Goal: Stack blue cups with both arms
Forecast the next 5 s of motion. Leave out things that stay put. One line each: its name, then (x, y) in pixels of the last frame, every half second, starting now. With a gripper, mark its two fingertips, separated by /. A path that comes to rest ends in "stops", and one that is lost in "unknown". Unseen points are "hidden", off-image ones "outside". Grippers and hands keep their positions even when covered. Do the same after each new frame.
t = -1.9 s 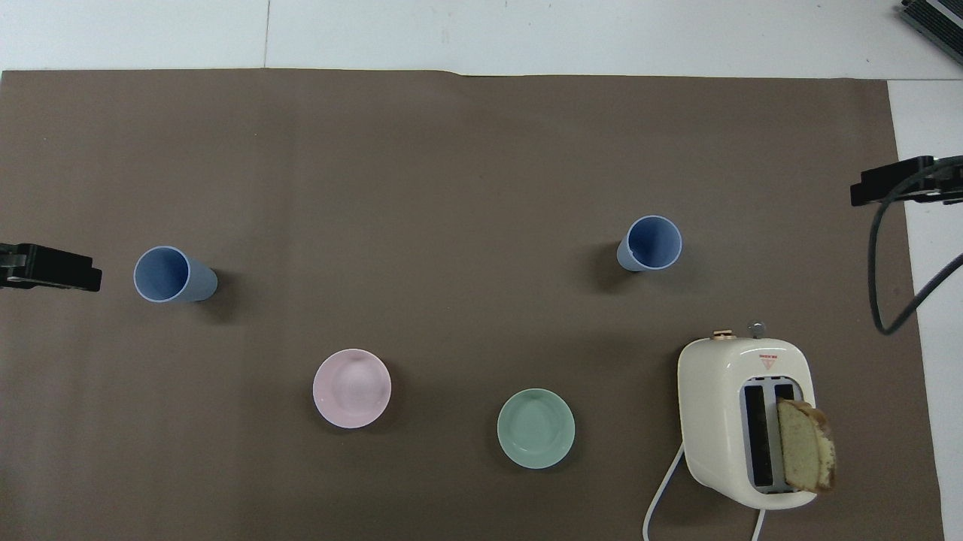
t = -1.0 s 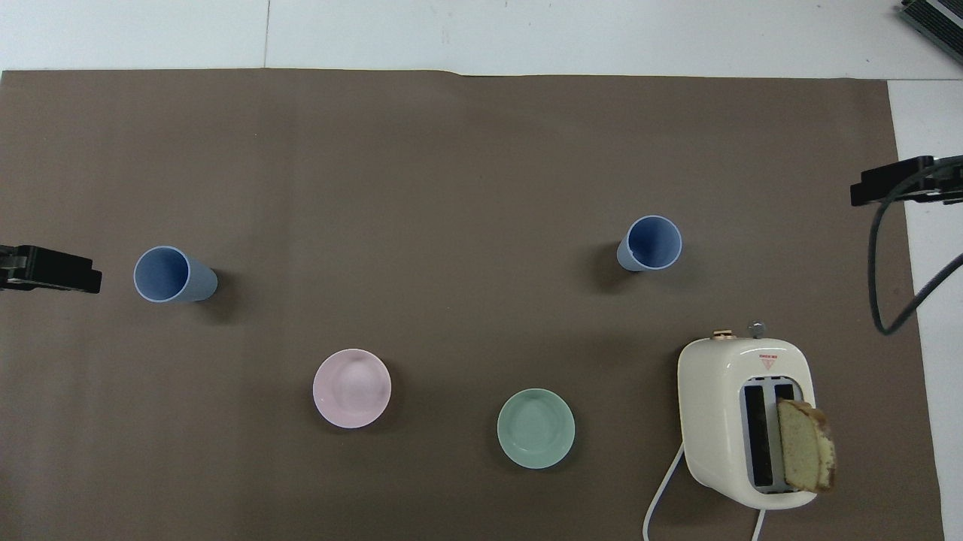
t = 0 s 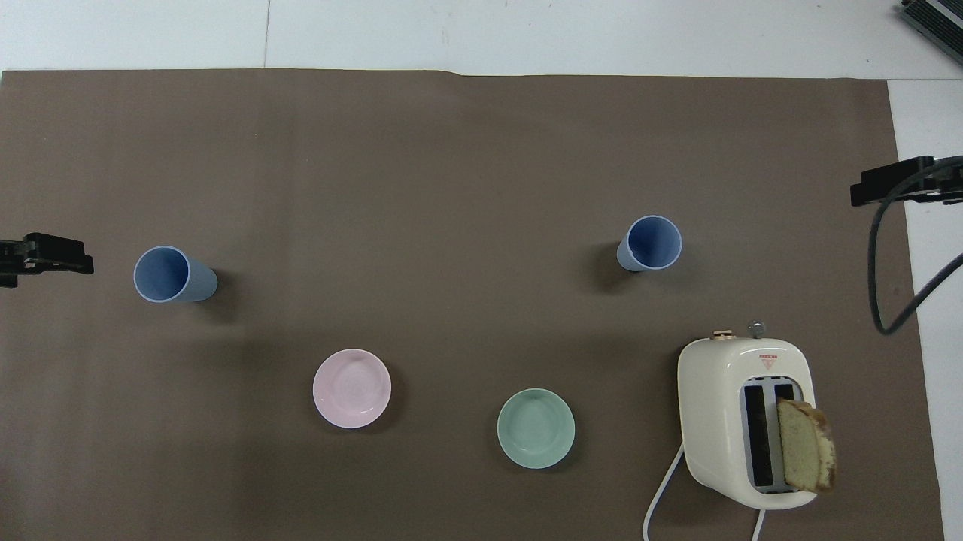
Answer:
blue cup: (173, 275) (173, 275) (173, 275) (166, 268) (177, 255) (291, 243) (409, 254) (439, 264) stops
robot's left gripper: (83, 264)/(11, 278) (143, 274)/(83, 292) (166, 278)/(111, 297) (153, 286)/(139, 290) (124, 260)/(121, 260) (267, 250)/(264, 251) (399, 266)/(396, 267) (417, 270)/(414, 272) (418, 269)/(415, 270) (431, 259)/(390, 277) (371, 236)/(314, 258)
robot's right gripper: (949, 192)/(861, 195) (949, 192)/(861, 195) (949, 192)/(861, 195) (949, 192)/(861, 195) (949, 192)/(861, 195) (949, 192)/(861, 195) (949, 192)/(861, 195) (949, 192)/(860, 195) (950, 193)/(861, 195) (947, 195)/(859, 198) (858, 203)/(781, 209)

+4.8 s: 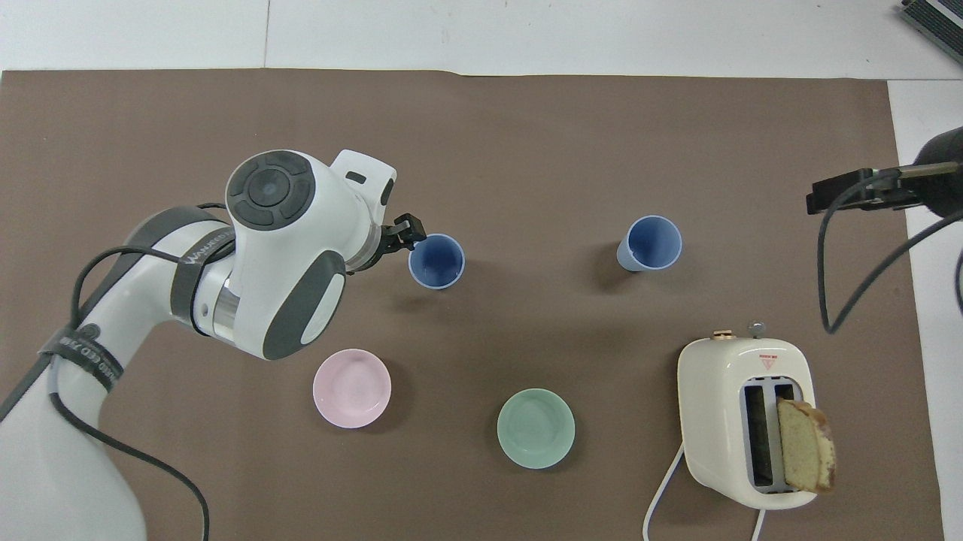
blue cup: (650, 243) (650, 243) (650, 243) (650, 243) (649, 243) (643, 236) (624, 223) (547, 216) (488, 229) (450, 239) (441, 246)
robot's left gripper: (407, 242)/(353, 265) (309, 240)/(245, 257) (222, 260)/(150, 264) (152, 266)/(72, 261) (117, 268)/(32, 264) (93, 268)/(3, 265) (92, 275)/(2, 271) (89, 274)/outside (91, 276)/(1, 272) (83, 272)/outside (84, 272)/outside
robot's right gripper: (908, 200)/(825, 204) (792, 212)/(725, 219) (725, 222)/(668, 228) (706, 235)/(654, 241) (678, 241)/(656, 244) (664, 230)/(662, 230) (655, 205)/(652, 205) (559, 223)/(557, 223) (487, 238)/(485, 238) (476, 244)/(473, 244) (468, 252)/(465, 252)

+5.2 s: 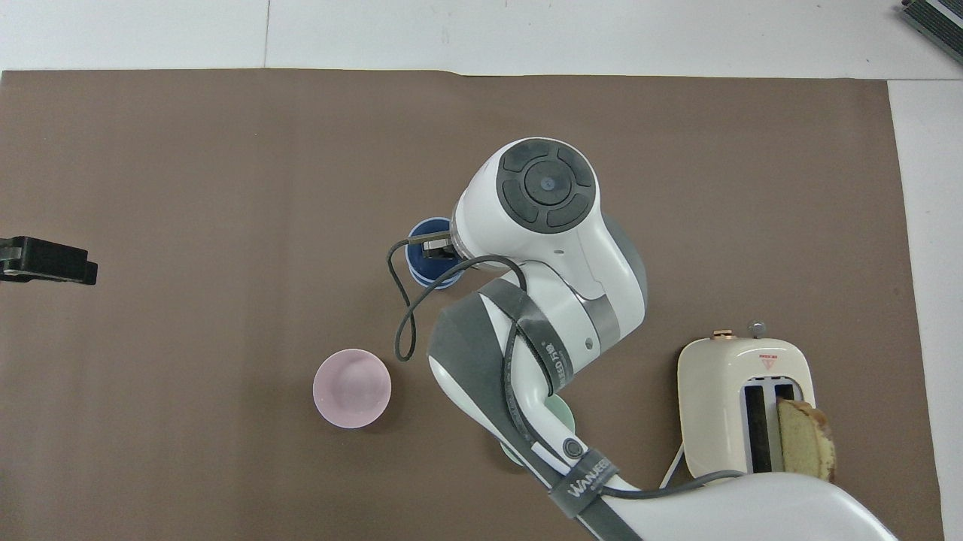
robot's right gripper: (466, 255)/(463, 255) (461, 257)/(459, 258) (466, 259)/(464, 259) (475, 258)/(456, 260) (475, 259)/(451, 261) (518, 237)/(455, 243) (625, 198)/(556, 199) (762, 185)/(686, 190) (832, 187)/(752, 193) (874, 203)/(790, 207) (905, 205)/(818, 208)

